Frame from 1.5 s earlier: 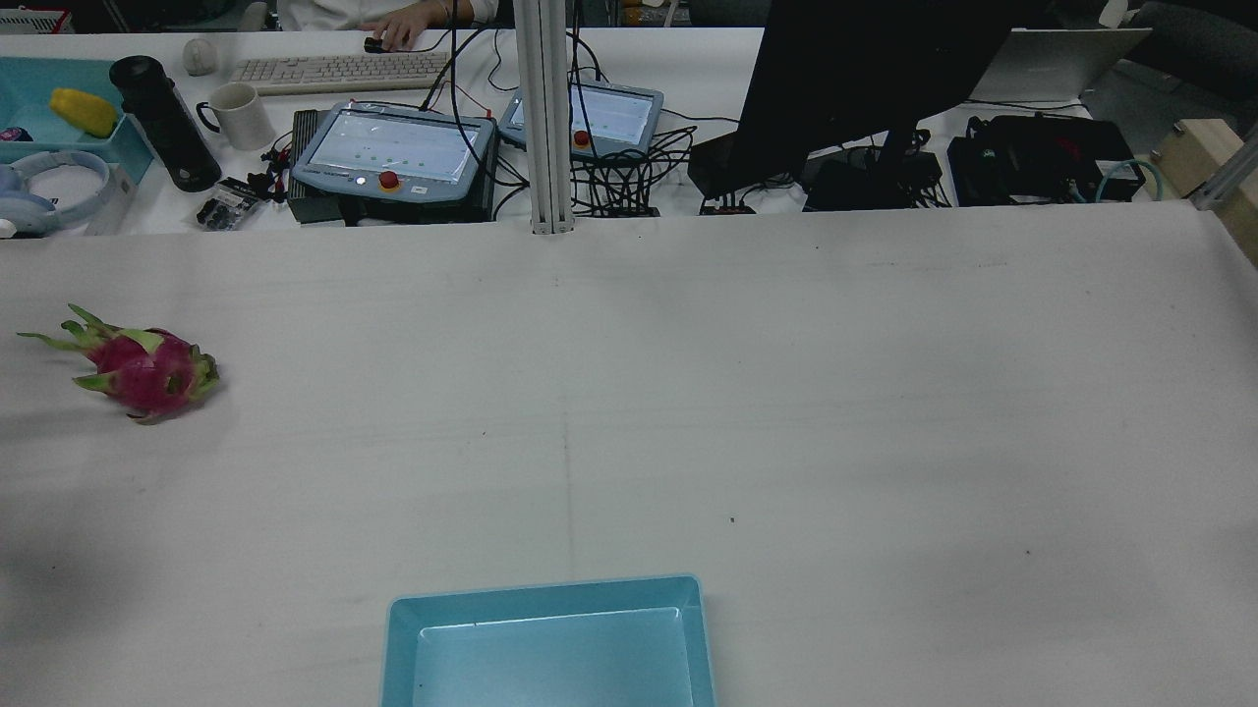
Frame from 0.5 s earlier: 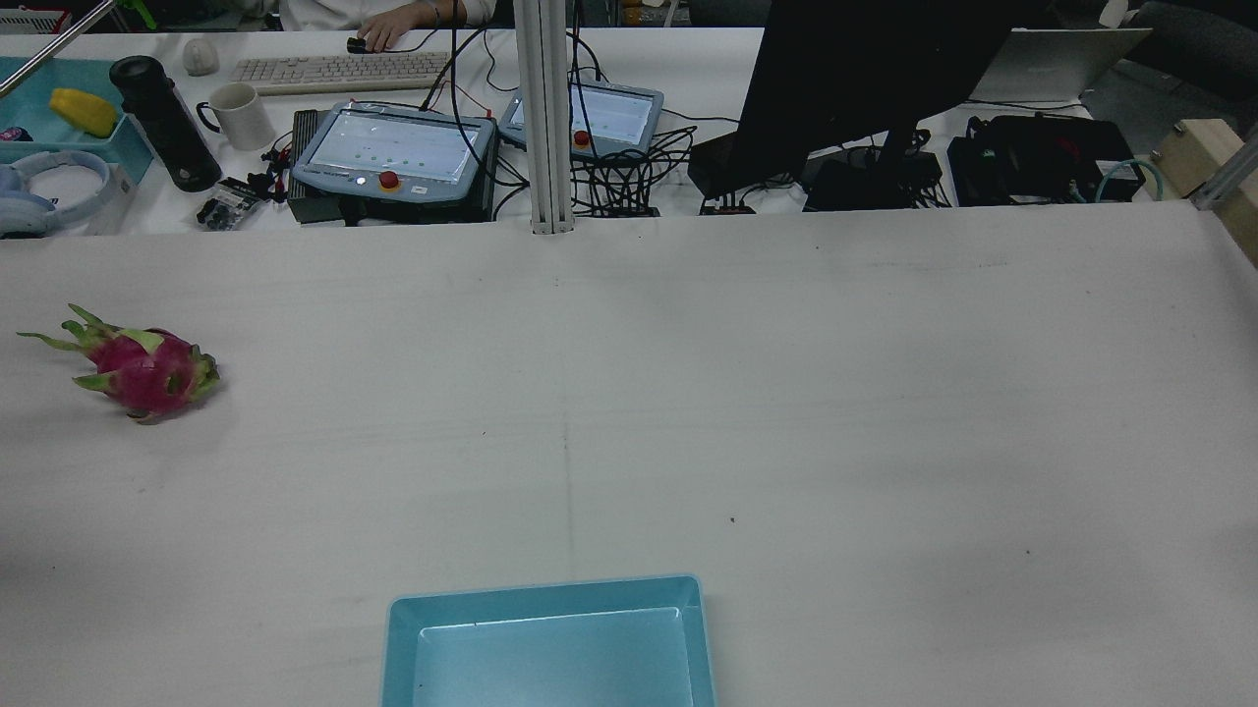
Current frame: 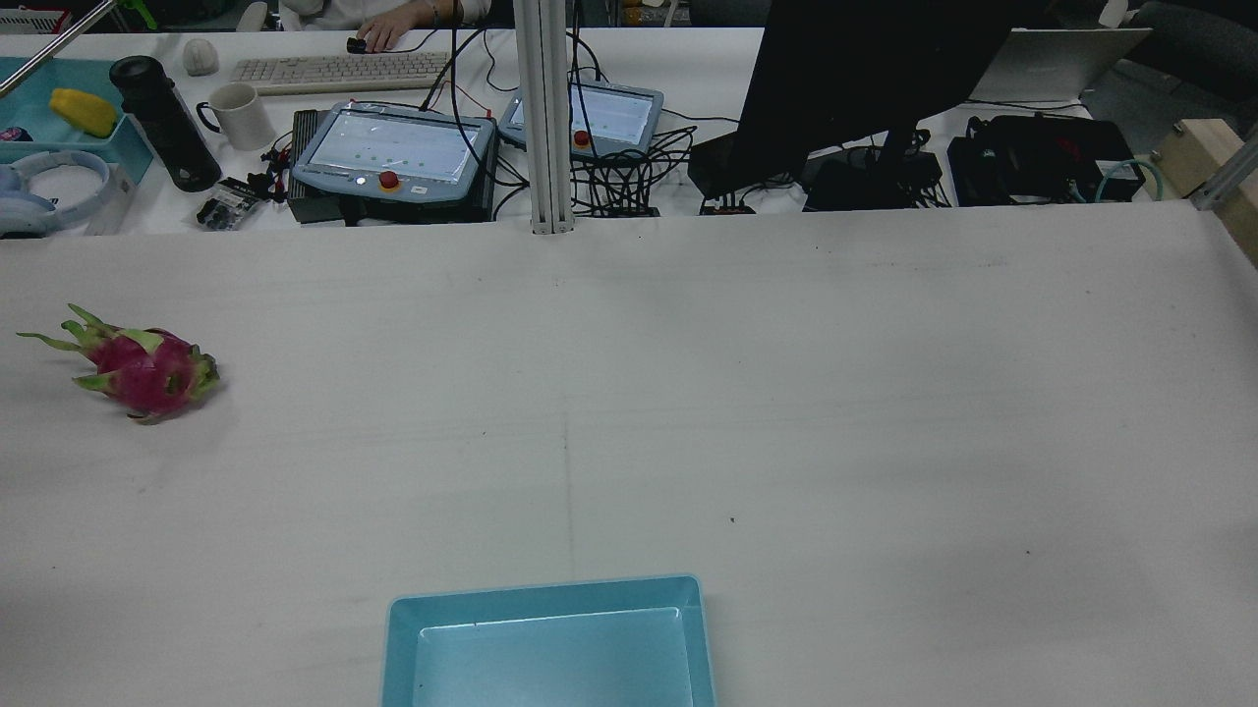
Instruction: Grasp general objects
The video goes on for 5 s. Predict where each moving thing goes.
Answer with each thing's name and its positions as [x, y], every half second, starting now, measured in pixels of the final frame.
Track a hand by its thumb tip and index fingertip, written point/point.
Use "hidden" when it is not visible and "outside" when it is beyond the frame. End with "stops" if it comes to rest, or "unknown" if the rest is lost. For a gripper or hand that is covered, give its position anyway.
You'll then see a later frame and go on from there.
five-fingered robot hand: outside outside outside outside [112, 330]/[165, 150] [125, 347]/[177, 177] [139, 365]/[188, 204] [155, 394]/[203, 242] [160, 423]/[208, 274] [151, 435]/[194, 297] [150, 437]/[185, 314]

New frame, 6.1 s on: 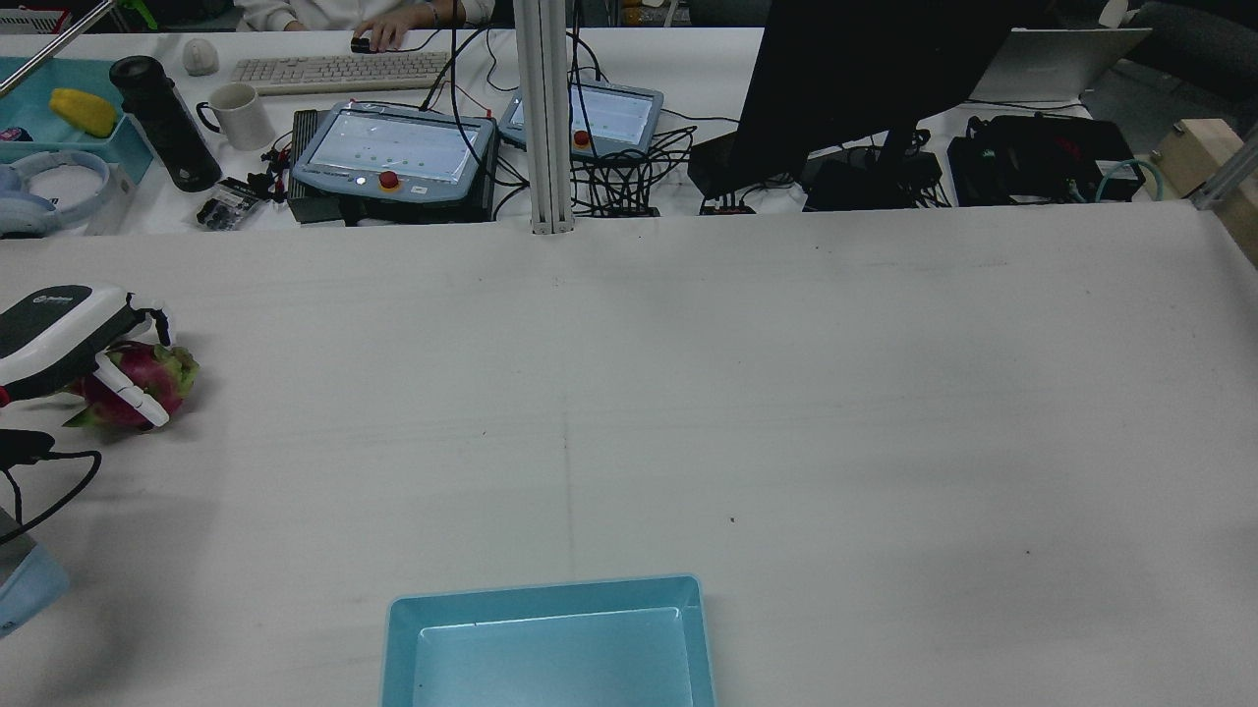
pink dragon fruit: [128, 383] [136, 378] [144, 375] [147, 375] [147, 375] [148, 376] [149, 377] [154, 375] [170, 369] [178, 366] [192, 369]
five-fingered robot hand: [163, 420]/[167, 344] [128, 423]/[148, 318] [95, 421]/[122, 297] [89, 427]/[115, 301] [103, 445]/[134, 321] [115, 451]/[145, 326] [123, 449]/[151, 319] [139, 441]/[162, 309] [160, 430]/[181, 303] [166, 435]/[188, 309] [186, 440]/[201, 322]

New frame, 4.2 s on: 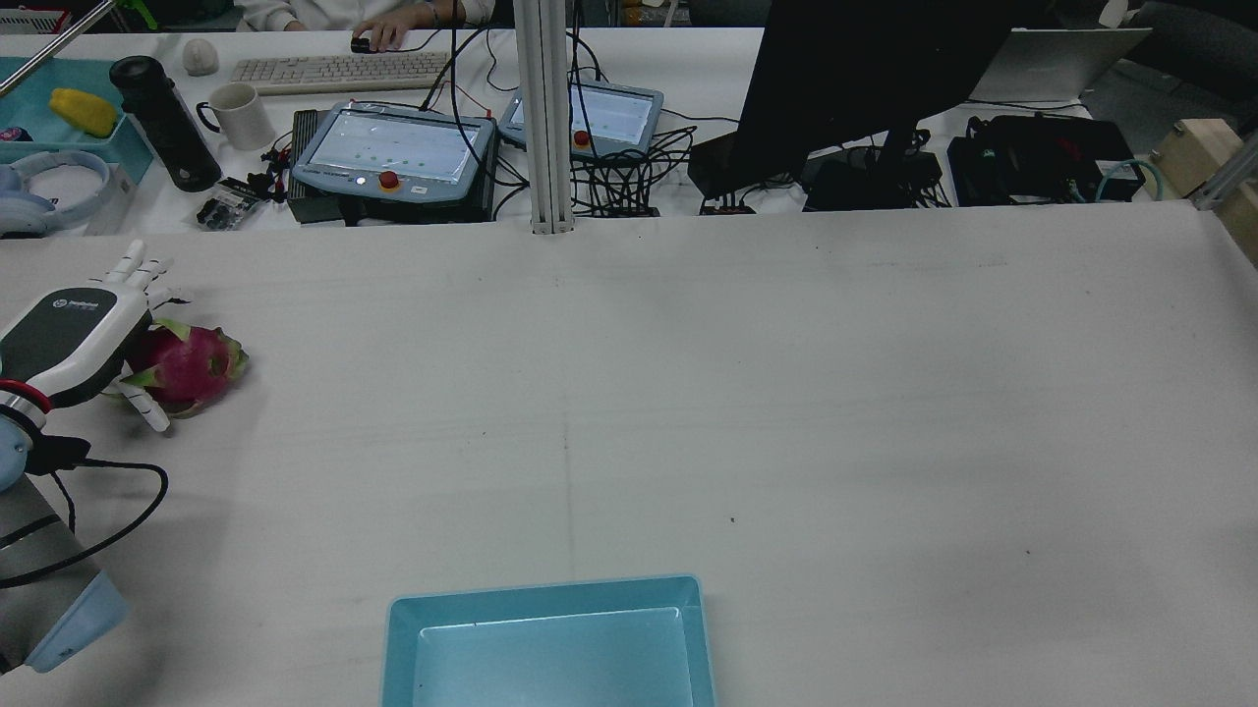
pink dragon fruit: [175, 367] [179, 365] [198, 371] [194, 368] [172, 358] [152, 328] [137, 281] [176, 268] [247, 323] [323, 395] [388, 490]
five-fingered robot hand: [165, 428]/[187, 302] [168, 438]/[189, 313] [196, 441]/[206, 327] [200, 434]/[203, 332] [185, 420]/[182, 328] [168, 391]/[157, 296] [146, 347]/[133, 241] [166, 335]/[175, 218] [222, 394]/[267, 277] [282, 469]/[363, 353] [334, 564]/[432, 445]

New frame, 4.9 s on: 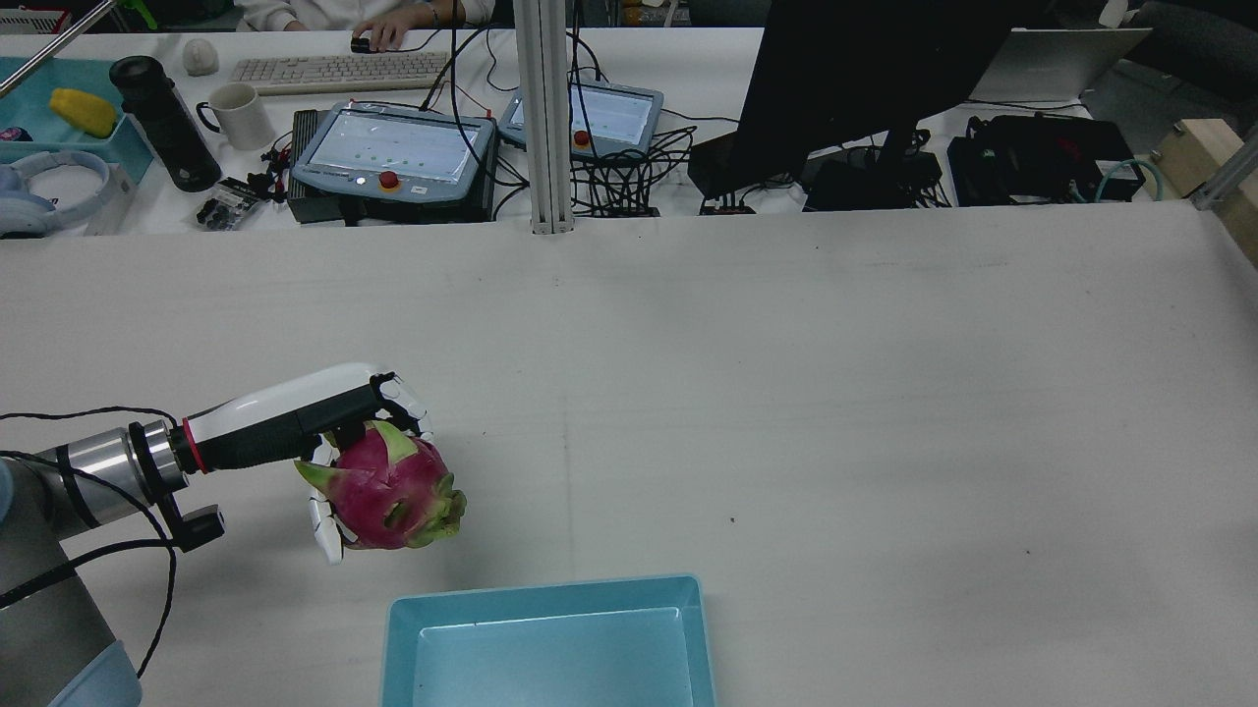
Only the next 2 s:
pink dragon fruit: [387, 487] [391, 504] [397, 539] [405, 588] [413, 638]
five-fingered robot hand: [334, 560]/[430, 442] [334, 580]/[440, 458] [338, 610]/[450, 492] [344, 650]/[462, 542] [351, 690]/[473, 592]

